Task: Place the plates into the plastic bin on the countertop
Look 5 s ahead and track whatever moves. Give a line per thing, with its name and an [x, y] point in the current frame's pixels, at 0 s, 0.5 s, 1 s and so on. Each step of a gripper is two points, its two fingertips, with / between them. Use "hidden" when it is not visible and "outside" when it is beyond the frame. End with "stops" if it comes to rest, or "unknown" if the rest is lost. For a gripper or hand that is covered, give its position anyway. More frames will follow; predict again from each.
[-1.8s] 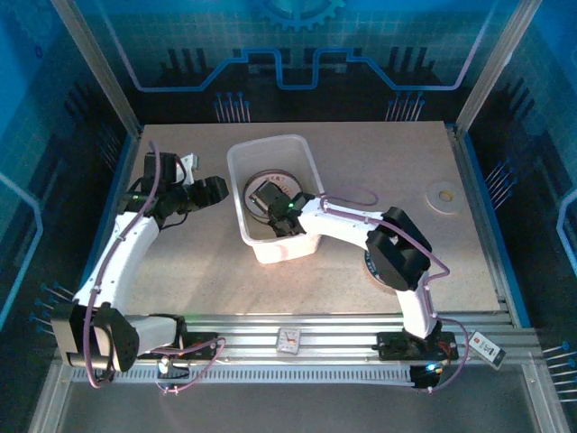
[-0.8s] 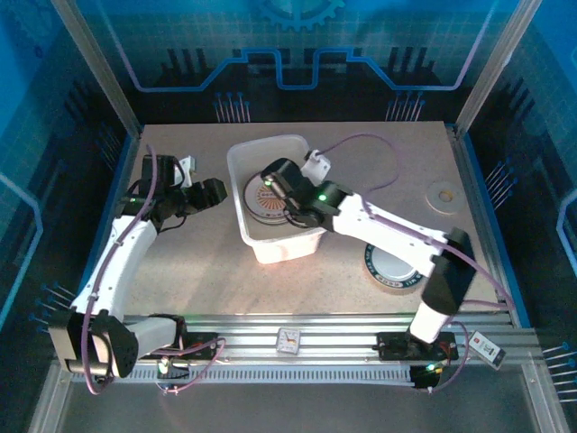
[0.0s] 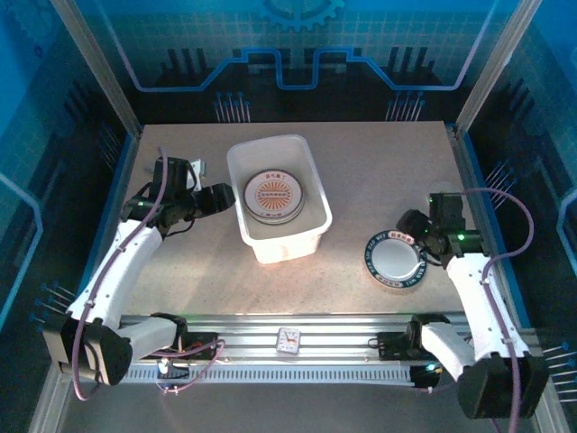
white plate with green lettered rim: [395, 259] [395, 259] [394, 259] [384, 253] [372, 245] [370, 244] [370, 244] [370, 244] [371, 242] [375, 241] [380, 227]
robot's right gripper: [406, 223]/[429, 240] [411, 243]/[431, 262] [410, 254]/[431, 273] [396, 254]/[417, 270] [380, 243]/[399, 257] [382, 248]/[397, 260] [387, 251]/[398, 260] [391, 254]/[397, 260] [393, 255]/[396, 258] [399, 252]/[400, 254] [404, 244]/[404, 245]

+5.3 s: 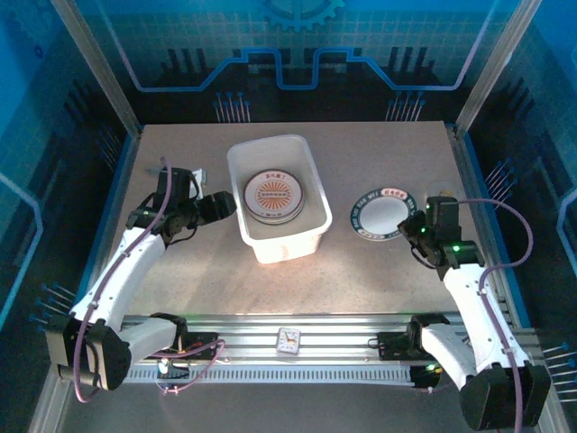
white plate with green lettered rim: [383, 214] [339, 184] [294, 154] [283, 169] [271, 183] [271, 183] [270, 183] [270, 183] [270, 186] [269, 189] [269, 191]
robot's left gripper: [212, 210]/[232, 204] [214, 207]/[234, 200] [204, 200]/[224, 193] [196, 199]/[216, 191] [195, 202]/[215, 193] [197, 203]/[216, 195] [200, 203]/[218, 195] stops
robot's right gripper: [408, 224]/[408, 225] [390, 171]/[391, 171] [323, 160]/[324, 160] [299, 178]/[300, 178] [294, 187]/[295, 187] [291, 196]/[292, 196] [288, 192]/[289, 193] [285, 196]/[285, 196] [282, 201]/[282, 202] [278, 203]/[280, 208] [268, 191]/[281, 213]

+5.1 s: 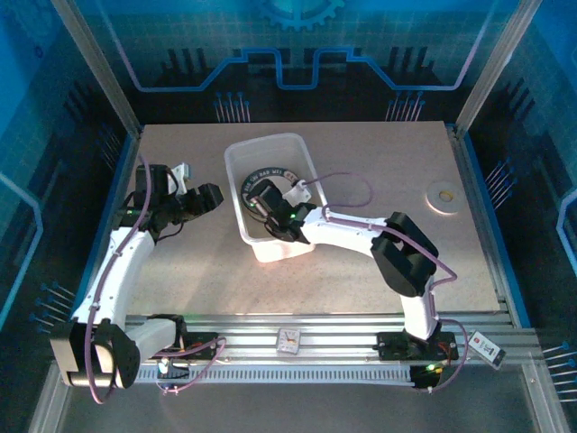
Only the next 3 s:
robot's left gripper: [203, 204]/[221, 196] [215, 207]/[231, 198] [229, 210]/[246, 202] [240, 193]/[259, 187] [227, 182]/[249, 180] [180, 212]/[211, 208] [183, 209]/[213, 207]
robot's right gripper: [265, 187]/[283, 210] [253, 166]/[286, 175] [301, 155]/[335, 161] [339, 164]/[372, 172] [356, 179]/[390, 184] [376, 195]/[409, 197] [375, 211]/[406, 208]

